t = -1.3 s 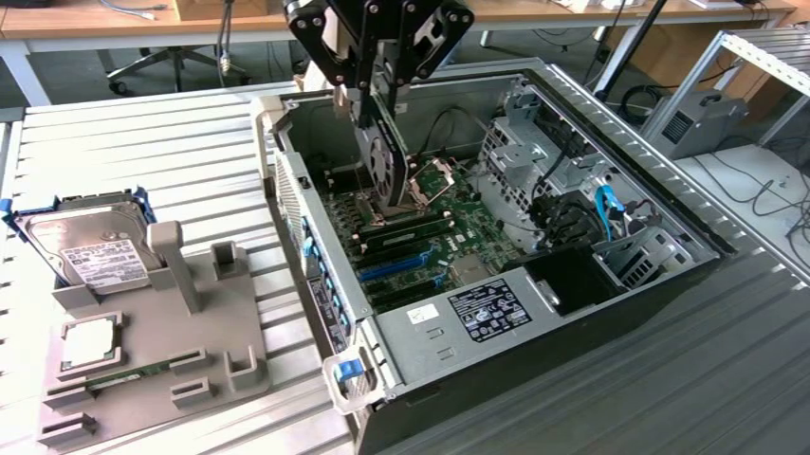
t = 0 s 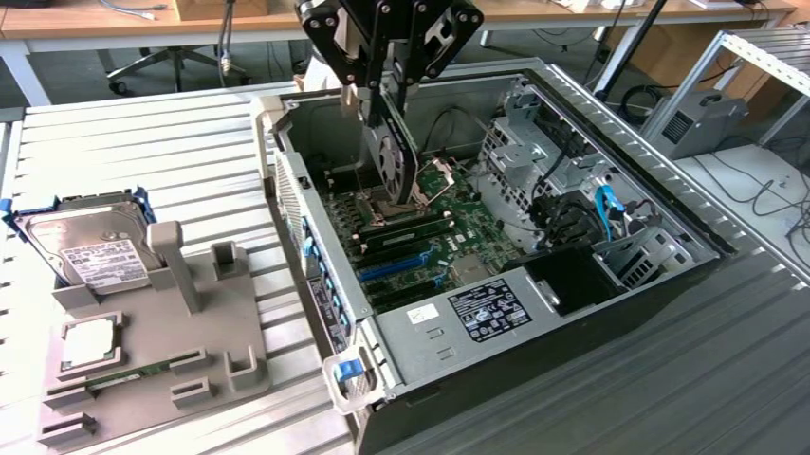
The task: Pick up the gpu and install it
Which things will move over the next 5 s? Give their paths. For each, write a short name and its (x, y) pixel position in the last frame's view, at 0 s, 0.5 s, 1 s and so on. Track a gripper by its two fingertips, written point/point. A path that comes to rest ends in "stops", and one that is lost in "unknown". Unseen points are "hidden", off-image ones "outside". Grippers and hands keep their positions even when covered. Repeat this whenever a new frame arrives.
graphics card with fan: (390, 149) (392, 150) (394, 151) (397, 152) (398, 155) (399, 159) (399, 161) (400, 164) stops
gripper: (391, 118)/(373, 120) (393, 118)/(375, 120) (396, 118)/(379, 121) (398, 122)/(381, 124) (399, 126)/(382, 128) (399, 130)/(382, 132) (399, 133)/(382, 136) (401, 136)/(384, 138) stops

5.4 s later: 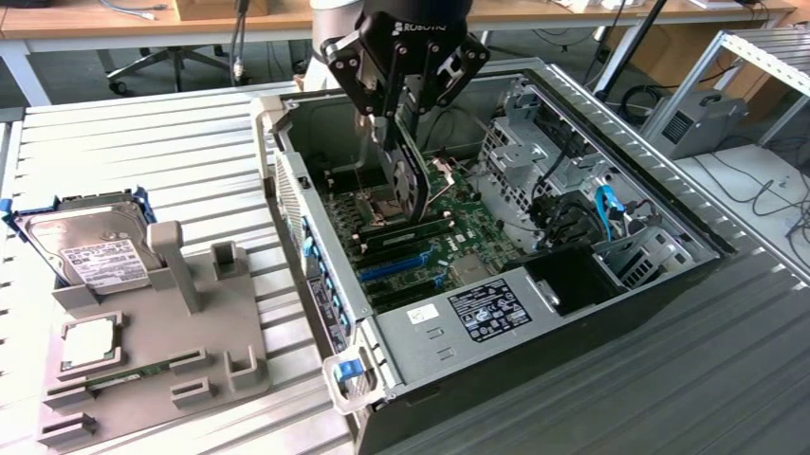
gripper: (404, 142)/(387, 145) (404, 144)/(388, 146) (404, 145)/(388, 148) (405, 147)/(389, 149) (406, 151)/(390, 153) (406, 152)/(390, 155) (406, 154)/(390, 156) (406, 156)/(390, 158) stops

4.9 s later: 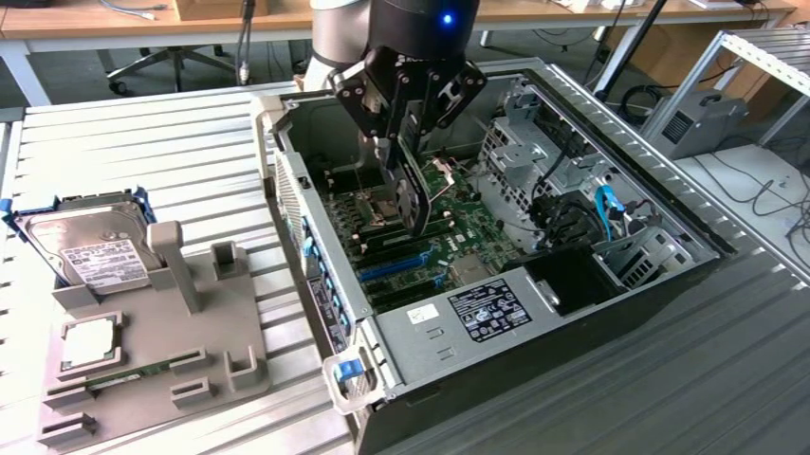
gripper: (406, 161)/(390, 163) (406, 163)/(390, 165) (406, 164)/(390, 167) (406, 166)/(390, 168) (405, 168)/(390, 170) (405, 170)/(390, 172) (406, 171)/(391, 173) (406, 172)/(392, 174) (411, 172)/(396, 174) stops

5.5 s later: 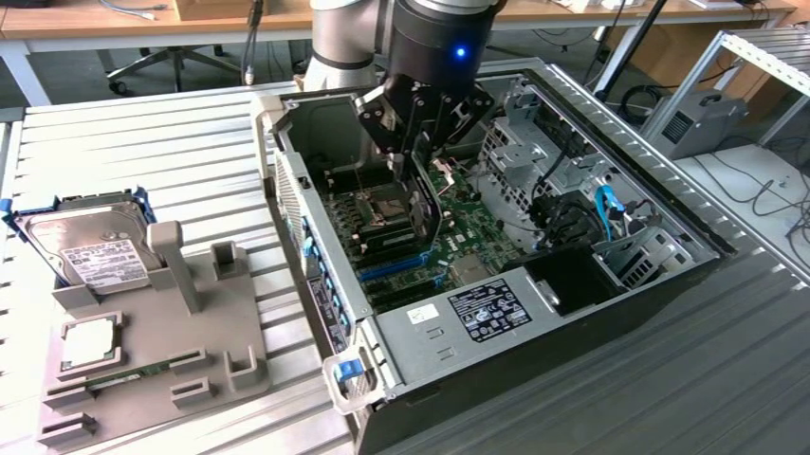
graphics card with fan: (418, 196) (420, 197) (422, 197) (423, 197) (425, 198) (426, 199) (427, 200) stops
gripper: (419, 173)/(405, 176) (421, 174)/(407, 176) (423, 175)/(409, 177) (424, 175)/(410, 178) (426, 176)/(412, 178) (427, 177)/(413, 179) (429, 178)/(415, 180) (430, 179)/(417, 181) stops

